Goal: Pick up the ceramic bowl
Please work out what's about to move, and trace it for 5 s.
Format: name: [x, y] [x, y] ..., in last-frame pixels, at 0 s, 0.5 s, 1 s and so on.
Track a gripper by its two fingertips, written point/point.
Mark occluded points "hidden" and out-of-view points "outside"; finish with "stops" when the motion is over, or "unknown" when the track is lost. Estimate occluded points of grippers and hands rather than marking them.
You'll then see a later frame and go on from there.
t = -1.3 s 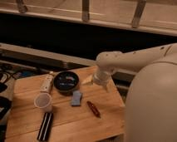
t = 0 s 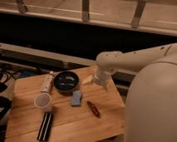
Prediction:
robot's right gripper: [85, 86]/[106, 91] [85, 86]/[106, 91] [80, 86]/[102, 90] [75, 85]/[96, 89] [72, 86]/[93, 90] [69, 87]/[90, 90] [75, 78]/[91, 84] [71, 78]/[88, 83] [71, 80]/[88, 84] [72, 82]/[89, 86] [71, 83]/[89, 87]

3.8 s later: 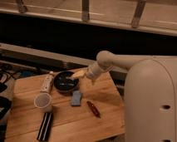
robot's right gripper: [73, 79]/[90, 84] [72, 81]/[89, 85] [70, 83]/[88, 86] [70, 84]/[88, 87] [70, 85]/[89, 87] [71, 81]/[89, 83] [68, 77]/[86, 79] [66, 80]/[85, 82] [65, 81]/[83, 83] [64, 83]/[82, 84] [67, 84]/[78, 85]

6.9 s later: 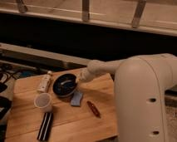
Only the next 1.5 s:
black ceramic bowl: [65, 86] [69, 83] [70, 83] [70, 81]
robot's right gripper: [77, 82]/[78, 82] [81, 80]/[82, 80] [82, 79]/[83, 79] [82, 78]/[83, 78]

